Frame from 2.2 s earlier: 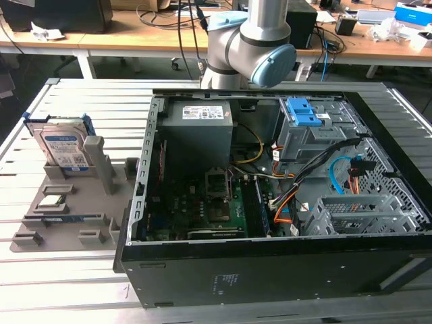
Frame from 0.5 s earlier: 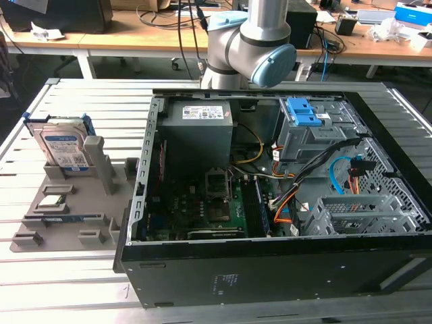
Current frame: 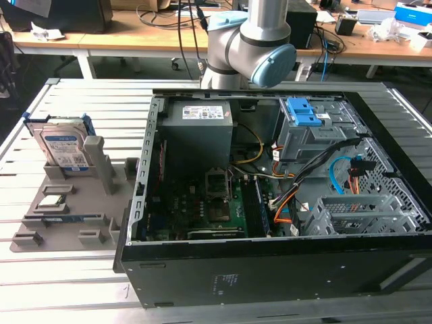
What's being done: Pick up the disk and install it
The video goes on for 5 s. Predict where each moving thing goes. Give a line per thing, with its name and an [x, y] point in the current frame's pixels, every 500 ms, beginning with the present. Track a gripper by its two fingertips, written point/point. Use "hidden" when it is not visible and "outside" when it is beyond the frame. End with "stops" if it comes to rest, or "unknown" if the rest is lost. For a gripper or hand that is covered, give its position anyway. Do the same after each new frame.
gripper: [27, 126]/[27, 126] [28, 126]/[28, 126] [28, 126]/[28, 126] [31, 122]/[23, 133] [38, 114]/[27, 129] [44, 114]/[34, 128] [47, 118]/[39, 133] [53, 122]/[45, 136] [58, 124]/[52, 137] [61, 129]/[55, 143] [64, 134]/[58, 148]

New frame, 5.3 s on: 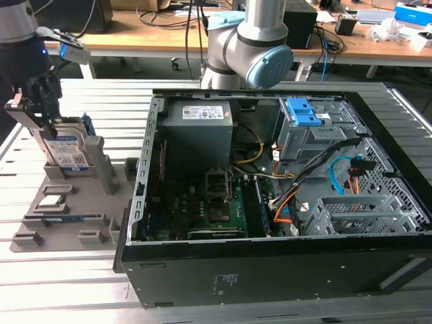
hard disk in blue caddy: [66, 146] [66, 146] [66, 146] [66, 145] [66, 144] [66, 144] [66, 144] [66, 144] [65, 141] [64, 137] [63, 133]
gripper: [65, 137]/[60, 151] [67, 141]/[62, 154] [68, 143]/[63, 156] [68, 143]/[63, 156] [67, 145]/[64, 154] [67, 145]/[64, 155] [67, 145]/[64, 155] [67, 145]/[63, 154] [65, 141]/[61, 150] [63, 137]/[59, 147] [61, 132]/[57, 142]

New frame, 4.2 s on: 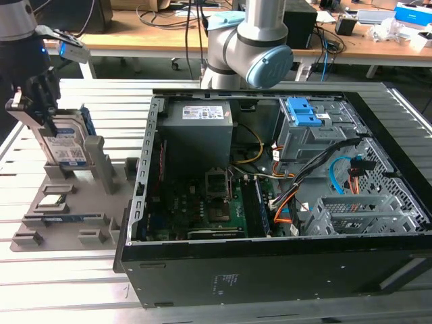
hard disk in blue caddy: [65, 139] [64, 135] [62, 131] [60, 126] [57, 120] [55, 113] [53, 107] [51, 102] [48, 97] [45, 89] [41, 82]
gripper: [65, 140]/[61, 149] [62, 135]/[58, 145] [60, 131]/[55, 140] [57, 126]/[53, 136] [54, 120]/[50, 130] [51, 113]/[46, 123] [48, 108]/[43, 118] [45, 103]/[40, 112] [42, 98]/[37, 107] [38, 90]/[33, 99] [35, 84]/[29, 93]

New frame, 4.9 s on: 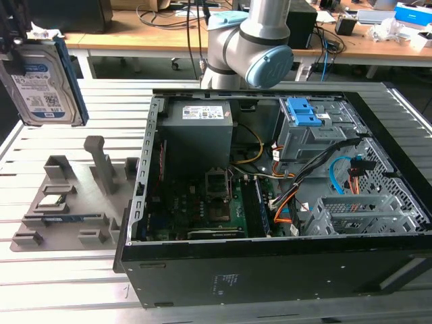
hard disk in blue caddy: [41, 83] [38, 78] [36, 73] [33, 67] [30, 60] [27, 54] [24, 48] [22, 43] [21, 40] [21, 39] [34, 39]
gripper: [36, 86]/[30, 95] [32, 79]/[26, 88] [30, 74]/[24, 83] [27, 69]/[21, 78] [24, 63]/[17, 71] [20, 55]/[13, 64] [17, 49]/[9, 57] [14, 44]/[6, 52] [12, 40]/[4, 49] [12, 40]/[5, 49] [22, 40]/[14, 48]

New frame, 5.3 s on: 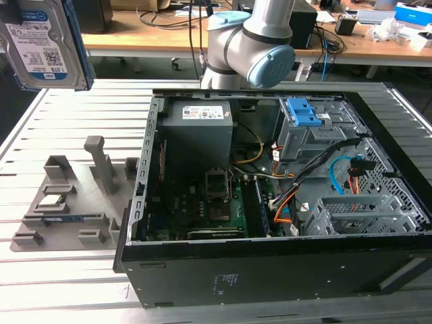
hard disk in blue caddy: [43, 39] [58, 39] [73, 39] [89, 40] [104, 40] [117, 40] [130, 40] [142, 40] [155, 40] [174, 40] [185, 40]
gripper: [33, 39]/[26, 48] [46, 39]/[40, 47] [59, 38]/[54, 47] [81, 37]/[77, 46] [97, 37]/[93, 45] [110, 36]/[106, 44] [122, 36]/[119, 44] [134, 36]/[132, 43] [148, 35]/[147, 43] [163, 34]/[162, 42] [177, 34]/[177, 42]

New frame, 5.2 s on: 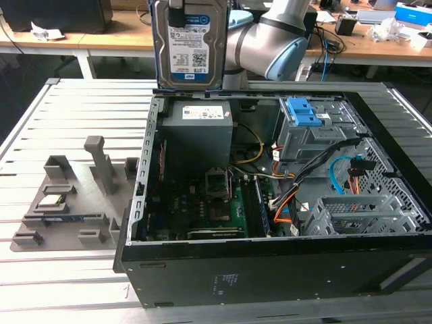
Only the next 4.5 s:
hard disk in blue caddy: [190, 40] [207, 41] [224, 41] [239, 42] [253, 42] [267, 42] [281, 42] [293, 42] [301, 43] [307, 43]
gripper: [182, 34]/[182, 41] [201, 33]/[202, 40] [213, 33]/[215, 40] [228, 32]/[230, 39] [241, 31]/[244, 39] [258, 31]/[262, 38] [272, 30]/[276, 37] [284, 30]/[288, 37] [294, 29]/[299, 36] [295, 29]/[300, 36]

